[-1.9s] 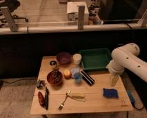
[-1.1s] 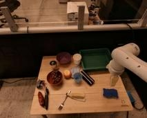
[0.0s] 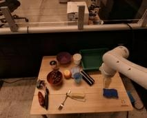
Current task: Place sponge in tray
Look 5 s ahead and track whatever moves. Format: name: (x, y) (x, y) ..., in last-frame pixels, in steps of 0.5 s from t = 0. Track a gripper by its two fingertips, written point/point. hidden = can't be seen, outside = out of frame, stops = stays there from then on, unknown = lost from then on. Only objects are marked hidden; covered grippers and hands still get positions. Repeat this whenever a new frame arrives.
blue sponge: (110, 93) (110, 93) (110, 93) (110, 93) (110, 93) (110, 93) (110, 93) (110, 93) (109, 92) (107, 90) (106, 88)
robot's right gripper: (107, 87)/(102, 71) (103, 87)/(97, 71) (95, 87)/(88, 71) (93, 87)/(87, 71) (103, 89)/(97, 73) (109, 93)/(103, 77) (111, 99)/(107, 83) (113, 102)/(109, 86) (113, 100)/(110, 88) (113, 95)/(112, 93) (113, 94)/(113, 93)

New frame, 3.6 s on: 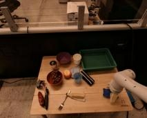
blue sponge: (110, 93) (109, 91) (107, 90) (105, 88) (104, 86) (102, 84) (100, 82) (98, 80) (97, 78) (95, 76) (93, 74)
robot's right gripper: (113, 102)/(109, 86) (113, 99)/(111, 89) (113, 94)/(113, 93) (113, 94)/(113, 92) (113, 92)/(113, 90) (113, 90)/(113, 87) (111, 86)/(110, 84) (105, 82)/(105, 80) (101, 79)/(101, 77) (96, 76)/(96, 75) (93, 75)/(92, 73)

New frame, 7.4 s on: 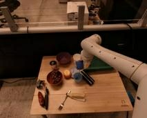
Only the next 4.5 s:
blue sponge: (83, 65) (87, 61) (90, 59) (93, 58) (95, 57) (95, 60) (94, 66) stops
robot's right gripper: (84, 65)/(83, 64) (88, 61)/(87, 60) (92, 59)/(92, 58) (95, 58)/(95, 57) (97, 61)/(96, 53) (99, 63)/(97, 50) stops

